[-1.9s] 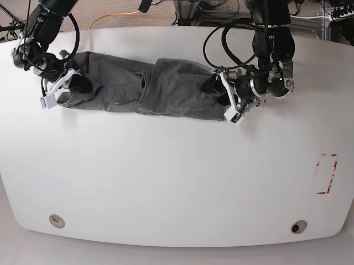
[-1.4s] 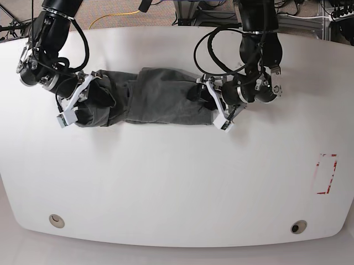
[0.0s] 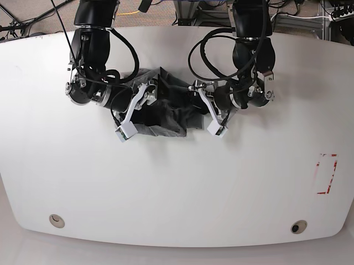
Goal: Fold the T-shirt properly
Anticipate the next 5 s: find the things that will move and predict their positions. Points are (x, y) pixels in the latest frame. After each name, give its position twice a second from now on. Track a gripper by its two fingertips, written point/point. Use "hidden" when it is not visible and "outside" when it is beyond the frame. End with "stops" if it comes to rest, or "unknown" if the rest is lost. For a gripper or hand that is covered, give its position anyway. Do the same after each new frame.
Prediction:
grey T-shirt: (158, 103) (158, 103) (158, 103) (158, 103) (158, 103) (158, 103) (157, 101) (157, 111) (165, 114) (175, 116) (180, 117)
robot's left gripper: (199, 116)/(184, 111) (215, 134)/(201, 128) (252, 136)/(238, 129) (257, 128)/(243, 121) (263, 130)/(248, 123) (241, 134)/(225, 126) (197, 119)/(181, 108) (191, 130)/(177, 119) (186, 159)/(172, 150) (192, 180)/(176, 169) (238, 154)/(222, 142)
robot's right gripper: (179, 109)/(157, 123) (166, 109)/(143, 124) (156, 78)/(136, 97) (142, 84)/(122, 107) (129, 113)/(105, 134) (147, 105)/(124, 128) (111, 135)/(102, 140) (124, 128)/(116, 132) (130, 106)/(123, 111) (152, 107)/(145, 112) (147, 132)/(127, 144)

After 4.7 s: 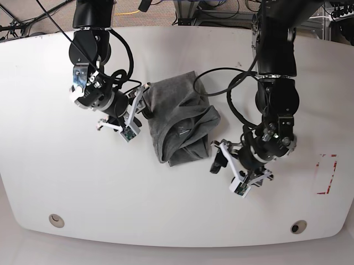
grey T-shirt: (180, 117) (180, 117) (180, 117) (180, 117) (180, 117) (178, 120) (181, 127) (184, 132) (186, 138) (188, 145) (188, 152)
robot's left gripper: (223, 185)/(206, 175) (239, 135)/(223, 123) (220, 121)/(203, 109) (218, 122)/(201, 110) (212, 122)/(196, 112) (204, 130)/(201, 128) (205, 147)/(203, 146) (206, 159)/(203, 157) (205, 162)/(203, 161) (201, 173)/(199, 172) (199, 189)/(196, 188)
robot's right gripper: (150, 119)/(141, 125) (154, 141)/(135, 154) (168, 149)/(149, 160) (172, 152)/(153, 162) (170, 153)/(154, 162) (162, 157)/(161, 157) (161, 155)/(161, 156) (156, 159)/(134, 168) (163, 166)/(145, 172) (159, 167)/(158, 167) (154, 179)/(154, 179)

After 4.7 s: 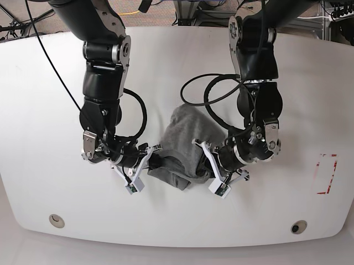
grey T-shirt: (189, 147) (188, 155) (188, 159) (189, 160) (189, 160) (188, 159) (188, 156) (190, 152) (193, 142) (187, 145) (171, 155)
robot's left gripper: (199, 180)/(197, 179) (200, 191)/(194, 188) (214, 204)/(195, 197) (243, 162)/(224, 154) (227, 161)/(208, 153) (219, 160)/(202, 154) (217, 148)/(200, 143) (218, 144)/(202, 138) (221, 124)/(204, 117) (222, 126)/(203, 117) (219, 142)/(202, 134)
robot's right gripper: (158, 167)/(158, 167) (154, 177)/(153, 177) (157, 174)/(136, 183) (148, 176)/(133, 183) (182, 178)/(162, 188) (175, 183)/(157, 189) (171, 178)/(153, 183) (178, 172)/(165, 178) (174, 164)/(171, 166) (167, 170)/(167, 171) (151, 185)/(150, 185)

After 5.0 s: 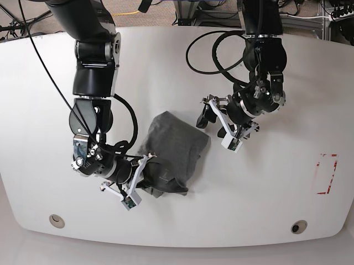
grey T-shirt: (171, 155) (169, 155) (167, 155) (167, 155) (180, 150) (194, 129) (197, 124) (197, 124) (197, 124) (194, 126) (185, 136)
robot's left gripper: (219, 142)/(202, 134) (200, 155)/(183, 148) (204, 148)/(186, 140) (201, 147)/(182, 139) (198, 145)/(180, 136) (214, 122)/(195, 112) (223, 117)/(205, 106) (223, 121)/(204, 111) (221, 121)/(202, 111) (222, 128)/(203, 118) (221, 129)/(203, 119)
robot's right gripper: (151, 185)/(150, 185) (150, 180)/(148, 181) (142, 194)/(121, 200) (149, 181)/(134, 185) (164, 169)/(151, 173) (172, 149)/(160, 155) (185, 134)/(174, 144) (183, 145)/(170, 155) (199, 142)/(184, 153) (189, 144)/(182, 149) (178, 161)/(177, 162)

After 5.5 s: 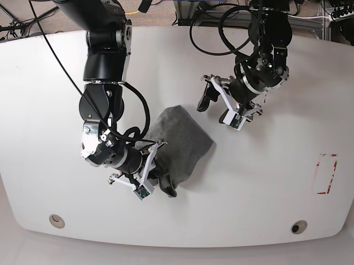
grey T-shirt: (174, 148) (170, 147) (170, 147) (170, 147) (169, 149) (171, 143) (172, 141) (171, 142) (193, 141) (259, 127) (314, 110)
robot's left gripper: (221, 127)/(202, 117) (205, 123)/(188, 111) (197, 154)/(178, 142) (202, 173)/(183, 165) (217, 161)/(199, 158) (207, 132)/(189, 126) (211, 147)/(190, 138) (193, 161)/(174, 154) (201, 151)/(183, 147) (270, 137)/(252, 133) (342, 124)/(326, 116)
robot's right gripper: (161, 176)/(159, 177) (154, 177)/(133, 184) (143, 173)/(126, 181) (126, 153)/(119, 156) (140, 152)/(133, 154) (132, 171)/(126, 171) (126, 171)/(120, 173) (116, 163)/(110, 165) (101, 161)/(94, 163) (95, 163)/(87, 165) (101, 155)/(94, 158)

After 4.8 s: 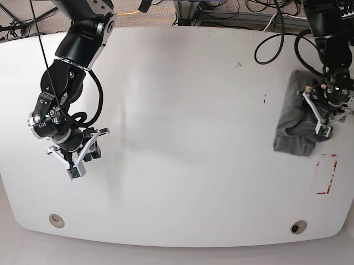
grey T-shirt: (307, 113) (325, 105) (325, 105) (330, 103) (352, 94) stops
robot's left gripper: (322, 124)/(305, 118) outside/(349, 121) (341, 128)/(324, 120) (319, 112)/(303, 108) (351, 98)/(337, 98) (324, 121)/(307, 115) (286, 112)/(266, 106) (269, 51)/(249, 46) (262, 5)/(243, 2) outside outside
robot's right gripper: (97, 158)/(90, 160) (108, 153)/(100, 156) (110, 148)/(102, 151) (110, 134)/(103, 136) (100, 114)/(93, 117) (93, 122)/(85, 125) (85, 104)/(77, 106) (92, 50)/(85, 51) (116, 4)/(109, 5) outside outside

